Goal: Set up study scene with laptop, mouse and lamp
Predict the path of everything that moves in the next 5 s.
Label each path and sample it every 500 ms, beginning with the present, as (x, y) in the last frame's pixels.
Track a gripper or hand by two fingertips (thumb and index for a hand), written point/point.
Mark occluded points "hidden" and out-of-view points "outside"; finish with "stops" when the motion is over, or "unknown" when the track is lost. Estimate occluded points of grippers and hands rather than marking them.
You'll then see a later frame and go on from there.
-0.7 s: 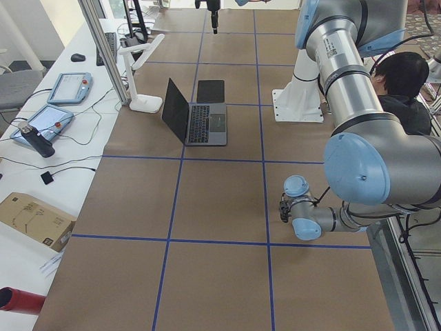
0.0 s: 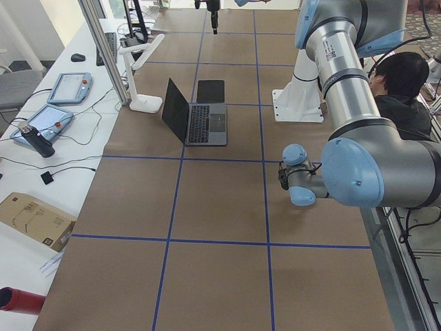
white computer mouse: hidden hidden (265, 118) (242, 99) (222, 84) (217, 85) (211, 86) (207, 87) (208, 89) stops
seated person's hand: outside outside (371, 87)/(366, 80) (370, 87)/(365, 80) (370, 88)/(365, 81) (370, 88)/(365, 81) (370, 88)/(365, 81) (370, 87)/(365, 81) (371, 87)/(367, 81) (374, 89)/(371, 82) (377, 90)/(375, 84)
robot's left gripper: (314, 190)/(311, 178) (297, 154)/(293, 144) (262, 118)/(258, 110) (239, 99)/(236, 92) (222, 89)/(220, 82) (213, 90)/(212, 83) (209, 91)/(209, 84) (208, 94)/(209, 88) (210, 94)/(211, 87) (213, 93)/(214, 85) (213, 88)/(214, 79)

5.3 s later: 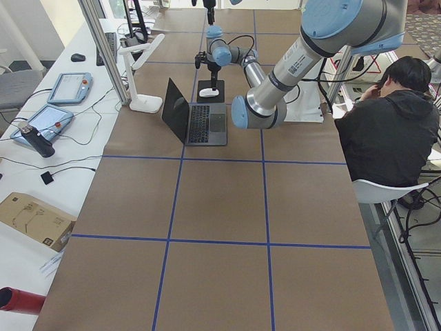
seated person's hand: (378, 91)/(378, 85) outside outside outside outside outside outside (354, 85)/(349, 76) outside outside outside
robot's left gripper: (216, 96)/(217, 85) (214, 127)/(217, 114) (176, 182)/(182, 163) (162, 228)/(171, 204) (169, 246)/(177, 221) (173, 246)/(179, 221) stops
robot's right gripper: (212, 28)/(214, 21) (208, 23)/(210, 16) (206, 16)/(207, 9) (211, 9)/(211, 2) (218, 5)/outside (221, 3)/outside stops

